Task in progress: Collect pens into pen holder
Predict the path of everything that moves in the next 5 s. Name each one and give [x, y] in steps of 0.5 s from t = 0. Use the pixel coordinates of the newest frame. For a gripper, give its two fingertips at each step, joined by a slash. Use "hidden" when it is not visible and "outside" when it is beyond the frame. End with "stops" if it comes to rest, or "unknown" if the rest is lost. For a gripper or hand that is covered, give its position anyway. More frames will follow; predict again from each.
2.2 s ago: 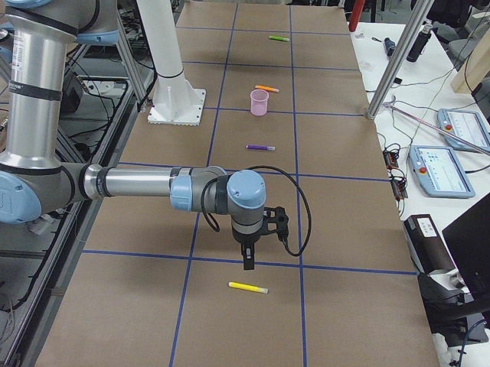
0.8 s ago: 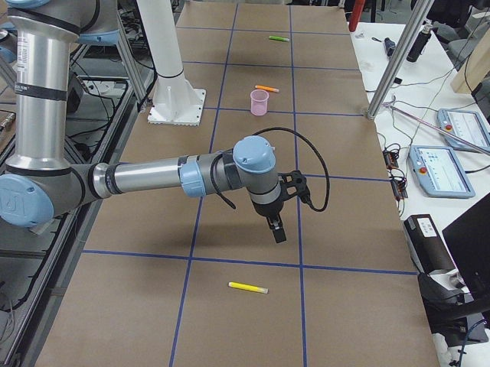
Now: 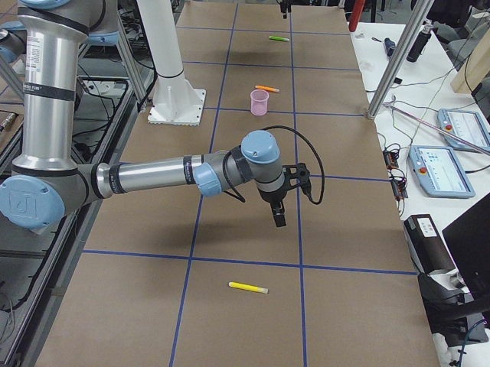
green pen: [279, 38] [279, 38] [279, 38] [279, 38] [279, 38] [280, 38] [286, 38] [291, 38] [298, 44] [288, 57] [277, 71]
robot's left gripper: [289, 15]/[285, 20] [286, 31]/[282, 38] [284, 37]/[282, 41] [287, 40]/[285, 43] [287, 41]/[285, 43] [286, 41]/[285, 43] [286, 41]/[285, 43] [296, 41]/[295, 42] [306, 44]/[304, 45] [296, 58]/[293, 58] [279, 74]/[276, 74]

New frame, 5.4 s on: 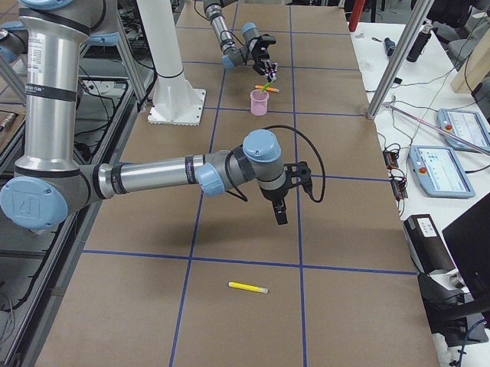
robot's left gripper: [274, 81]/[271, 81] [273, 85]/[264, 85] [280, 81]/[264, 83] [292, 67]/[278, 70] [305, 34]/[295, 37] [310, 9]/[302, 15] outside/[297, 4] stops
robot's right gripper: [279, 197]/[284, 221] [280, 196]/[285, 220] [284, 191]/[288, 216] [287, 184]/[291, 208] [287, 156]/[288, 179] [283, 138]/[282, 157] [274, 139]/[274, 155] [272, 139]/[273, 154] [271, 140]/[271, 152] [268, 144]/[268, 153] [267, 148]/[267, 153]

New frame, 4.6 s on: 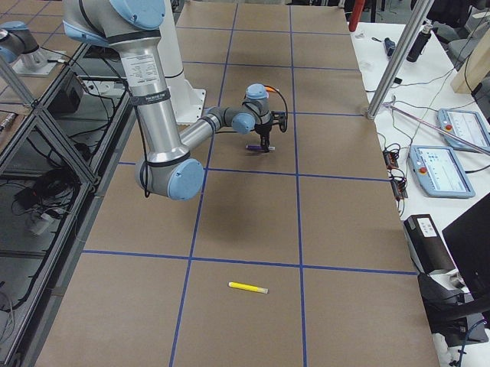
purple pen: [260, 148] [260, 148] [261, 147] [268, 136] [275, 119] [274, 105] [272, 90] [269, 90] [265, 95] [261, 100] [260, 102]
robot's left gripper: outside/[294, 3] outside/[294, 3] outside/[294, 3] outside/[294, 3] outside/[294, 3] outside/[294, 4] outside/[294, 5] outside/[294, 6] [300, 1]/[293, 7] [297, 14]/[290, 19] [288, 42]/[283, 47]
robot's right gripper: [268, 145]/[267, 153] [267, 148]/[267, 153] [267, 149]/[267, 152] [272, 142]/[272, 144] [288, 113]/[288, 115] [285, 90]/[285, 93] [279, 84]/[278, 87] [275, 85]/[274, 91] [272, 78]/[271, 92] [286, 85]/[283, 99] [302, 104]/[300, 118]

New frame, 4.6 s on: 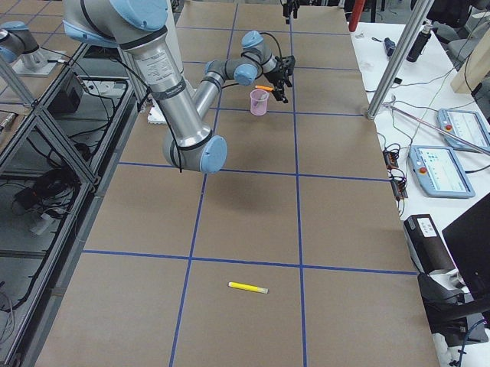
robot's left gripper: [295, 20]/[288, 25] [286, 49]/[281, 56] [278, 73]/[274, 81] [274, 80]/[270, 88] [273, 87]/[271, 92] [273, 88]/[271, 92] [273, 89]/[272, 91] [276, 82]/[276, 83] [283, 75]/[281, 75] [275, 81]/[273, 81] [268, 85]/[266, 85]
robot's right gripper: [290, 88]/[287, 103] [305, 110]/[304, 125] [310, 133]/[314, 151] [310, 150]/[316, 169] [309, 154]/[316, 174] stops

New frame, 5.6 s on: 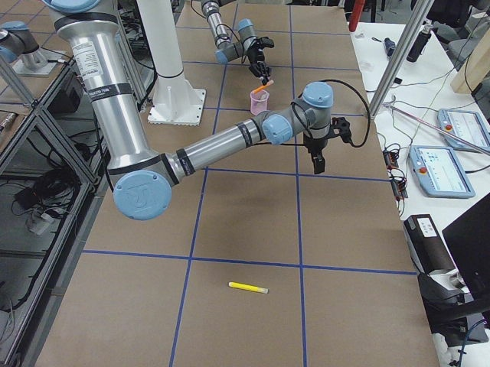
orange pen: [263, 87] [263, 87] [261, 90] [260, 94] stops
robot's left gripper: [268, 85]/[266, 85] [268, 85]/[266, 85] [268, 85]/[265, 85] [270, 84]/[267, 84] [283, 79]/[277, 79] [298, 60]/[289, 61] [308, 36]/[299, 37] stops
robot's right gripper: [311, 153]/[317, 173] [311, 153]/[317, 173] [311, 153]/[318, 173] [312, 154]/[319, 174] [313, 171]/[320, 192] [294, 213]/[302, 238] [281, 257]/[283, 284] [269, 281]/[266, 308] [267, 275]/[262, 300] [260, 279]/[257, 297] [257, 281]/[255, 296]

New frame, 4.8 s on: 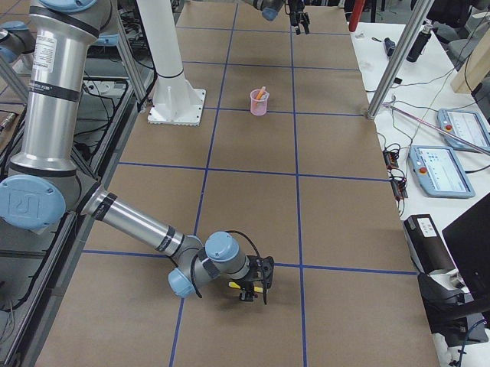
yellow pen: [248, 287] [248, 287] [248, 287] [249, 287] [252, 284] [271, 241] [291, 195] [311, 148] [308, 129] [304, 111] [300, 97]
robot's left gripper: [308, 35]/[299, 36] [308, 35]/[299, 35] [308, 35]/[299, 35] [308, 35]/[299, 35] [308, 35]/[299, 35] [307, 35]/[299, 36] [307, 37]/[299, 37] [307, 38]/[299, 38] [311, 31]/[304, 34] [318, 10]/[310, 17] outside/[305, 3]
robot's right gripper: [258, 281]/[256, 296] [257, 283]/[255, 295] [256, 286]/[255, 292] [256, 286]/[255, 292] [259, 283]/[258, 287] [287, 247]/[287, 251] [309, 186]/[310, 190] [317, 142]/[319, 146] [315, 127]/[317, 131] [310, 114]/[312, 118] [299, 89]/[301, 92]

